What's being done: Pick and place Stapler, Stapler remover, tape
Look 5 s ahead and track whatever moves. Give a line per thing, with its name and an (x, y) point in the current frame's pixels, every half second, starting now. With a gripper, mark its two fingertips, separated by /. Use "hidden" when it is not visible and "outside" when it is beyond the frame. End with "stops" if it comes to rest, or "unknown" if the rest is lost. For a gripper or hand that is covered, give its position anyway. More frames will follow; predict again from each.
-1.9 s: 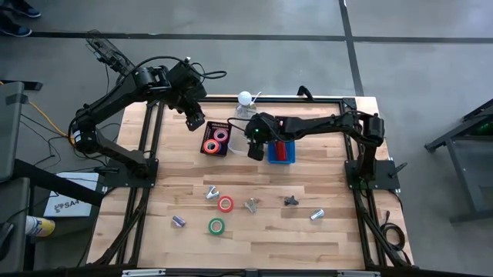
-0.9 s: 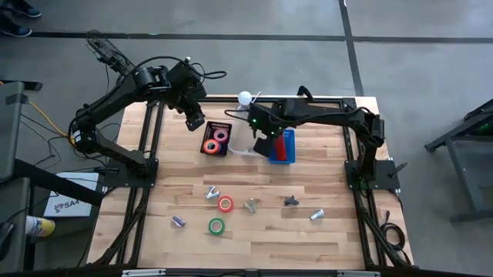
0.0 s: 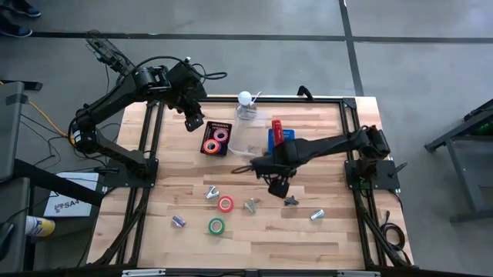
dark metal staple remover: (291, 201) hidden hidden hidden hidden hidden hidden hidden hidden (253, 139) (249, 137)
robot's right gripper: (283, 180)/(289, 166) (294, 196)/(298, 182) (300, 210)/(303, 196) (299, 209)/(302, 195) (294, 210)/(295, 196) (291, 212)/(291, 198) (288, 208)/(289, 199) (288, 204)/(289, 199) (277, 185)/(278, 180) (257, 151)/(259, 147) (248, 138)/(251, 135)

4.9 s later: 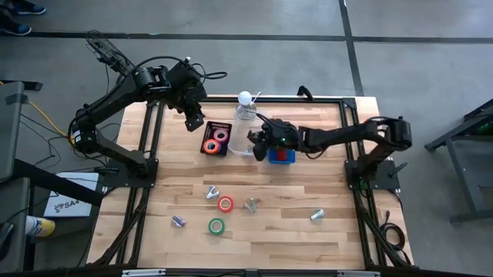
dark metal staple remover: (250, 136) (247, 139) (247, 140) (250, 147) stops
robot's left gripper: (201, 107)/(204, 115) (200, 107)/(204, 115) (200, 107)/(204, 115) (200, 107)/(204, 115) (199, 109)/(203, 117) (193, 116)/(199, 123) (194, 147)/(198, 155) (202, 177)/(206, 184) (202, 188)/(209, 199) (208, 187)/(214, 201) (210, 186)/(214, 197)
robot's right gripper: (249, 139)/(252, 135) (247, 141)/(250, 138) (246, 142)/(250, 137) (245, 141)/(251, 133) (252, 132)/(258, 123) (275, 134)/(280, 124) (289, 138)/(294, 127) (301, 140)/(305, 129) (305, 140)/(309, 129) (305, 139)/(310, 128) (300, 148)/(300, 136)

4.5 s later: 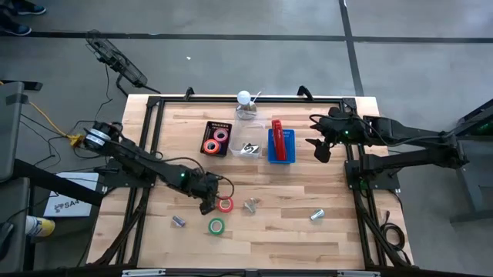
robot's left gripper: (208, 187)/(214, 201) (210, 186)/(214, 197) (211, 191)/(213, 194) (228, 174)/(228, 178) (242, 142)/(243, 146) (241, 132)/(243, 135) (240, 136)/(243, 137) (238, 134)/(246, 137) (238, 131)/(247, 135) (223, 133)/(232, 137) (213, 152)/(222, 158)
robot's right gripper: (305, 139)/(310, 128) (300, 148)/(300, 136) stops

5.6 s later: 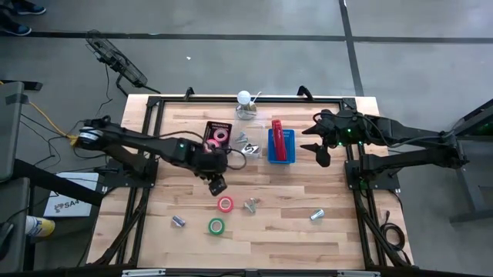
red tape roll: (225, 204) (225, 204) (225, 204) (225, 204) (223, 202) (222, 202) (222, 189) (223, 164) (221, 151) (219, 137) (218, 133)
robot's left gripper: (218, 172)/(223, 182) (220, 189)/(226, 198) (220, 197)/(225, 206) (218, 193)/(224, 202) (219, 196)/(222, 201) (218, 200)/(219, 202) (218, 183)/(219, 184) (215, 151)/(216, 152) (214, 129)/(216, 130) stops

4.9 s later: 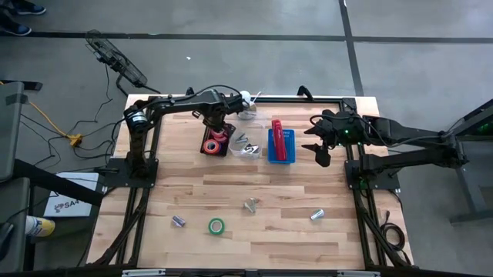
robot's left gripper: (213, 126)/(214, 127) (212, 126)/(213, 127) (212, 130)/(213, 131) (210, 130)/(212, 131) (207, 130)/(213, 134) (201, 122)/(209, 127) (205, 133)/(211, 140) (206, 157)/(212, 164) (203, 176)/(209, 184) (207, 193)/(214, 200) (209, 215)/(216, 221)

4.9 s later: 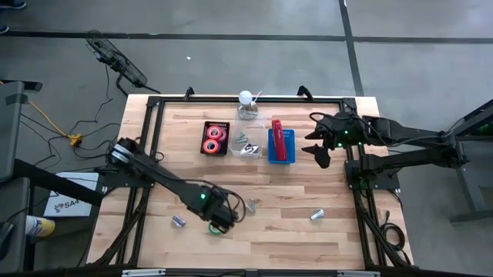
green tape roll: (216, 226) (216, 226) (216, 227) (216, 227) hidden hidden hidden (213, 131) stops
robot's left gripper: (208, 212)/(216, 218) (207, 222)/(215, 228) (208, 222)/(213, 226) (211, 223)/(212, 224) (216, 204)/(217, 205) (214, 164)/(215, 165) (209, 134)/(210, 135) (207, 125)/(208, 126) stops

